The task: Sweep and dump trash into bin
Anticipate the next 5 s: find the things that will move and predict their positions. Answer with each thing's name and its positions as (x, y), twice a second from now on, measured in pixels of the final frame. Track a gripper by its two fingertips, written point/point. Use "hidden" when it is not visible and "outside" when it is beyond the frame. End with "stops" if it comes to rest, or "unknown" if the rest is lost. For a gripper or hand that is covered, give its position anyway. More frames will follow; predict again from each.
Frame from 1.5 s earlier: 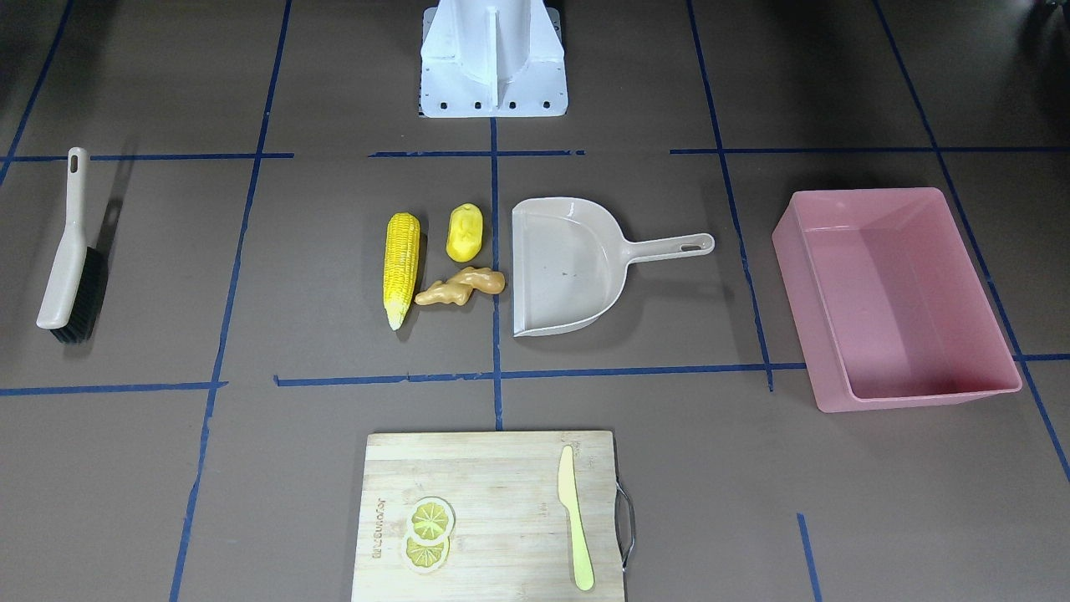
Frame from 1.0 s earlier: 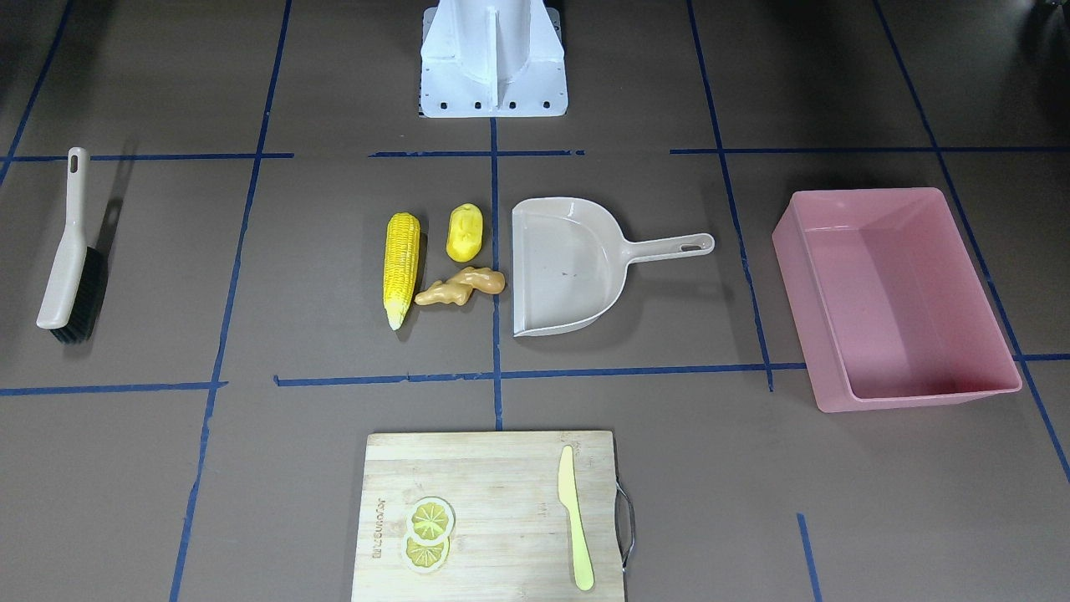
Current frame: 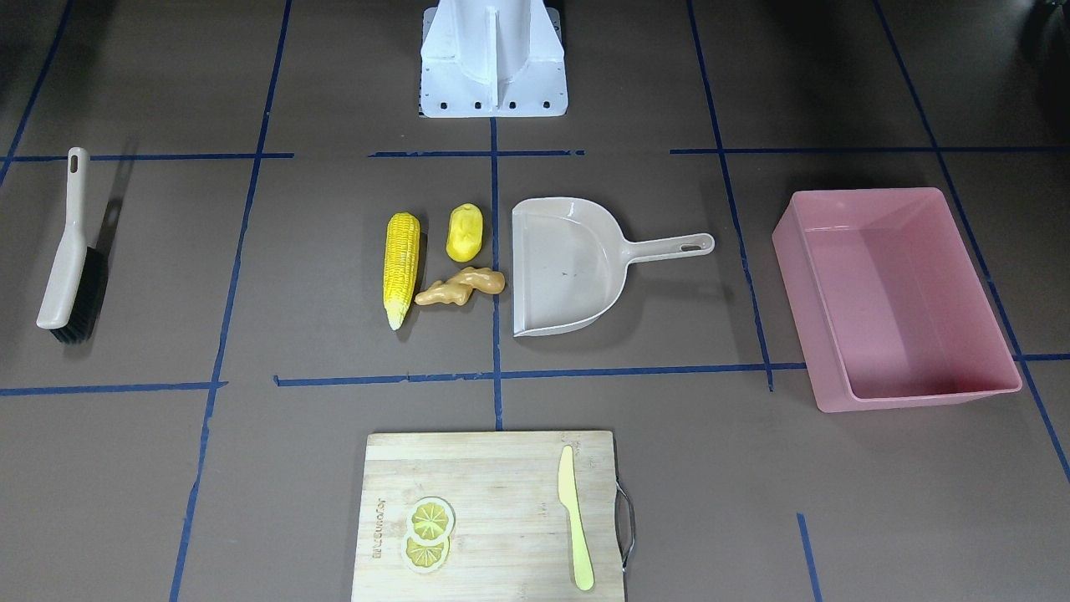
robot's left gripper: outside outside outside outside (1033, 271)/(958, 237) (969, 273)/(896, 223) (826, 255)/(775, 197) (726, 242)/(702, 181) (693, 241)/(677, 183) (681, 238)/(667, 182) (677, 235)/(664, 179)
robot's right gripper: outside outside outside outside outside outside outside outside outside (47, 211)/outside (105, 216)/(49, 210)

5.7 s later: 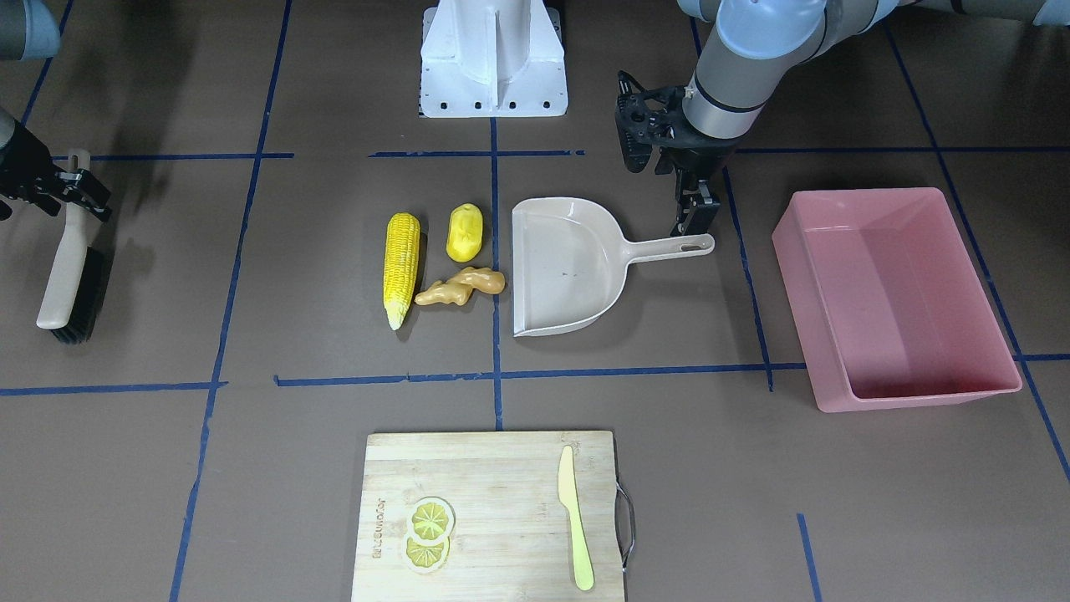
white hand brush with black bristles: (72, 261) (63, 262) (67, 258) (74, 254) (86, 253) (98, 252) stops
robot's left gripper: (675, 234)/(662, 178) (674, 233)/(661, 177) (675, 233)/(662, 177) (683, 244)/(670, 188) (681, 270)/(671, 215) (680, 279)/(670, 225) (670, 277)/(661, 224) (664, 285)/(657, 235) (664, 278)/(660, 247) (675, 279)/(671, 261) (683, 261)/(679, 243)
robot's right gripper: (109, 217)/(60, 212) (101, 217)/(81, 215) (99, 216)/(83, 215) (113, 205)/(97, 203) (134, 199)/(116, 197) (147, 202)/(129, 200) stops

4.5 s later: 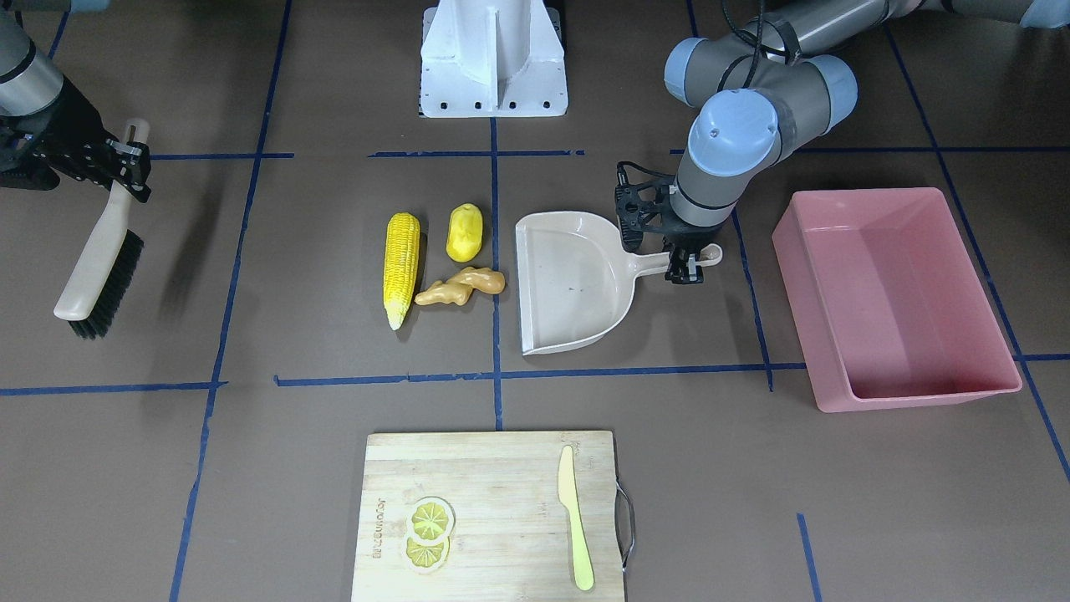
white hand brush with black bristles: (104, 249) (106, 249) (123, 249) (149, 249) (174, 249) (236, 238) (299, 226) (321, 225) (343, 224) (376, 225) (414, 227)
beige dustpan: (583, 279) (589, 270) (590, 265) (586, 263) (582, 261) (578, 260) (573, 259) (568, 259) (563, 259) stops
yellow corn cob: (401, 268) (401, 268) (401, 268) (401, 268) (401, 268) (401, 268) (401, 268) (401, 268) (401, 268) (417, 269) (441, 273)
robot's left gripper: (674, 280)/(670, 262) (683, 262)/(679, 244) (674, 254)/(670, 236) (675, 257)/(671, 239) (672, 256)/(668, 238) (666, 256)/(662, 238) (661, 256)/(658, 237) (657, 256)/(654, 238) (650, 256)/(647, 238) stops
robot's right gripper: (147, 199)/(130, 197) (148, 199)/(131, 197) (156, 200)/(138, 199) (170, 203)/(152, 201) (209, 201)/(191, 199) (284, 181)/(265, 179) (321, 167)/(304, 165) (351, 167)/(335, 166) (366, 171)/(350, 169) (389, 167)/(373, 166) (424, 174)/(408, 173)

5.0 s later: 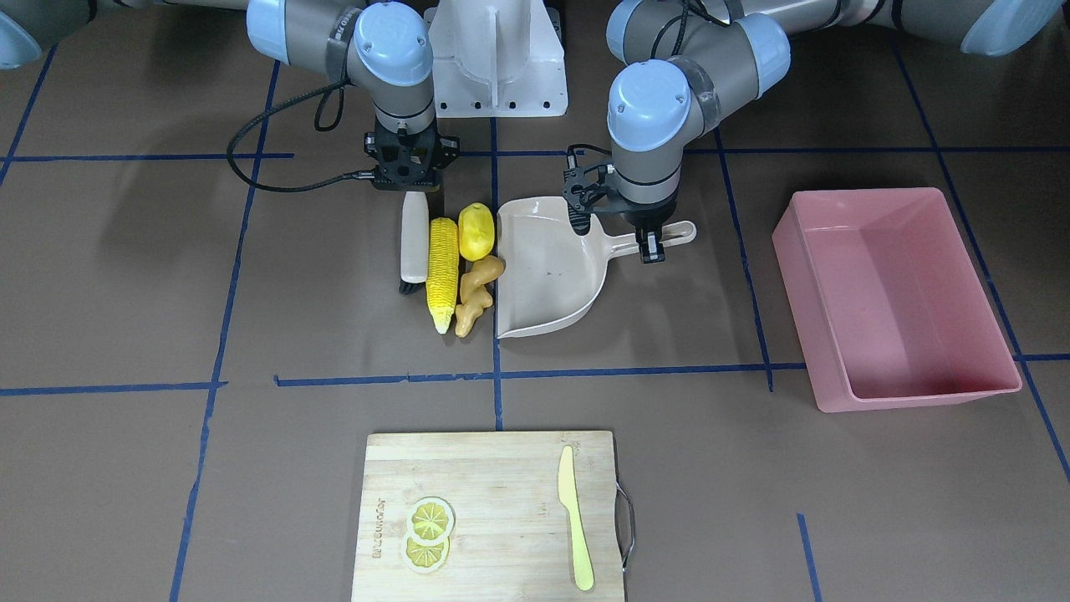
white hand brush with black bristles: (415, 227) (445, 224) (469, 223) (482, 225) (485, 228) (482, 232) (479, 235) (449, 232) (416, 227) (379, 225) (336, 228)
beige dustpan: (560, 263) (557, 264) (554, 264) (552, 264) (549, 266) (546, 268) (542, 271) (534, 268) (525, 265) (532, 260) (566, 252)
yellow corn cob: (441, 273) (471, 273) (495, 272) (507, 270) (515, 271) (520, 273) (524, 276) (517, 273) (509, 270) (518, 264) (559, 255)
yellow lemon-shaped item: (476, 231) (502, 231) (525, 232) (540, 235) (547, 240) (551, 247) (555, 253) (548, 251) (539, 247) (547, 240) (583, 227)
tan ginger root: (476, 293) (513, 302) (541, 307) (548, 304) (548, 304) (545, 306) (542, 307) (535, 306) (527, 304) (537, 300) (580, 294)
robot's left gripper: (648, 259)/(645, 241) (644, 260)/(641, 242) (641, 261)/(638, 243) (639, 261)/(636, 243) (637, 260)/(634, 242) (631, 266)/(628, 248) (630, 270)/(627, 252) (620, 265)/(616, 247) (616, 264)/(612, 245) (611, 266)/(607, 247) (643, 269)/(638, 248)
robot's right gripper: (425, 174)/(409, 174) (456, 178)/(440, 178) (482, 173)/(467, 174) (496, 175)/(481, 175) (511, 177)/(496, 177) (509, 183)/(493, 183) (488, 187)/(471, 187) (477, 185)/(461, 185) (452, 177)/(434, 177) (402, 165)/(385, 163) (348, 173)/(329, 171)

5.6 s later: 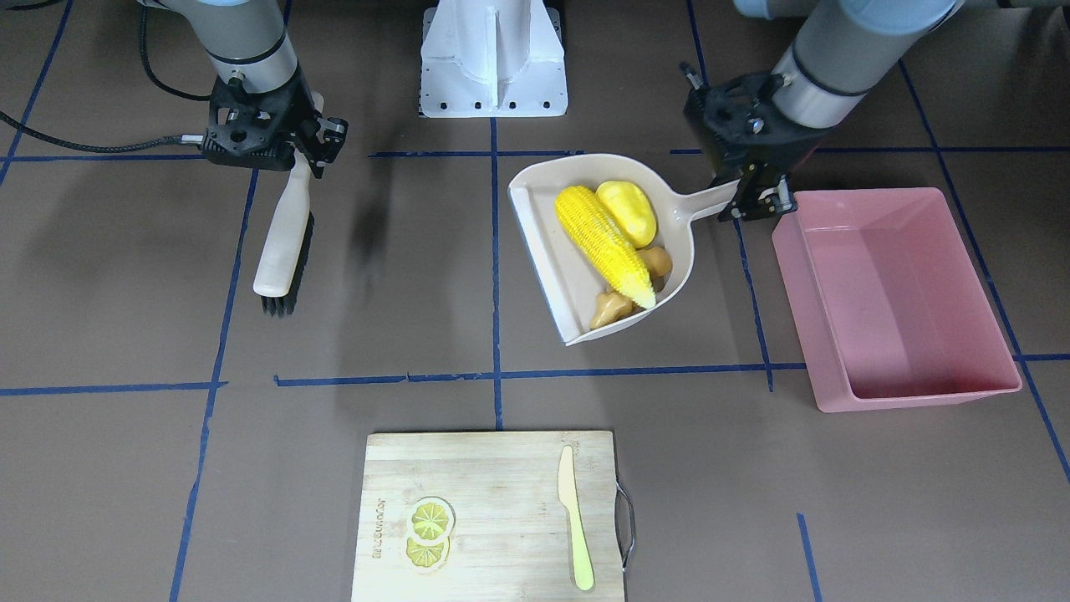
white hand brush with black bristles: (288, 231) (249, 232) (210, 234) (176, 232) (144, 228) (120, 226) (118, 226) (114, 224) (109, 222) (104, 220) (100, 218)
beige dustpan: (605, 242) (705, 224) (805, 205) (901, 214) (997, 230) (1067, 243) (1067, 244) (1064, 241) stops
yellow corn cob: (605, 244) (710, 225) (814, 205) (906, 210) (995, 222) (1058, 235) (1049, 250) (983, 261) (880, 270) (814, 276) (814, 275)
yellow lemon-shaped item: (625, 212) (724, 194) (822, 175) (912, 179) (999, 191) (1063, 199) hidden hidden hidden (866, 306) (862, 314)
tan ginger root: (629, 286) (732, 275) (836, 263) hidden hidden hidden hidden hidden hidden (910, 291) (911, 292)
robot's left gripper: (721, 222)/(711, 200) (793, 187)/(781, 165) (907, 175)/(893, 152) (998, 191)/(983, 169) outside outside outside outside outside outside outside
robot's right gripper: (321, 175)/(302, 173) (288, 175)/(269, 174) (253, 183)/(233, 181) (190, 171)/(169, 169) (164, 170)/(143, 168) (158, 170)/(138, 168) (158, 170)/(137, 167) (156, 170)/(136, 167) (150, 168)/(129, 165) (141, 167)/(122, 165) (139, 167)/(120, 165)

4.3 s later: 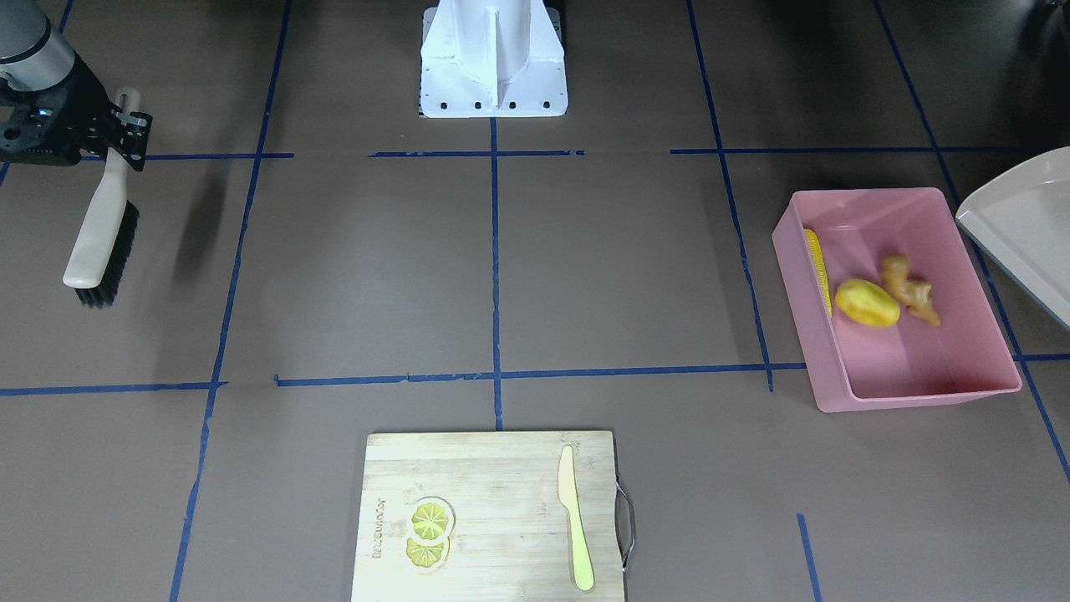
white hand brush with black bristles: (105, 221) (101, 219) (97, 217) (93, 218) (90, 229) (87, 241) stops
beige dustpan: (1057, 234) (1057, 239) (1057, 244) (1047, 249) (1004, 257) (960, 264) (918, 266) (853, 262) (785, 255) (721, 237) (657, 218)
yellow lemon-shaped item: (868, 303) (863, 311) (859, 320) stops
robot's left gripper: outside outside outside outside outside outside (1032, 198)/(1008, 180) (983, 203)/(961, 185) (908, 207)/(890, 187) (807, 204)/(796, 184) (736, 218)/(730, 199)
robot's right gripper: (142, 167)/(123, 165) (140, 167)/(121, 165) (133, 165)/(114, 164) (123, 186)/(104, 185) (118, 207)/(101, 206) (117, 194)/(101, 194) (117, 191)/(101, 190) (120, 193)/(99, 192) (115, 197)/(61, 194) (64, 214)/(6, 209) (38, 220)/outside

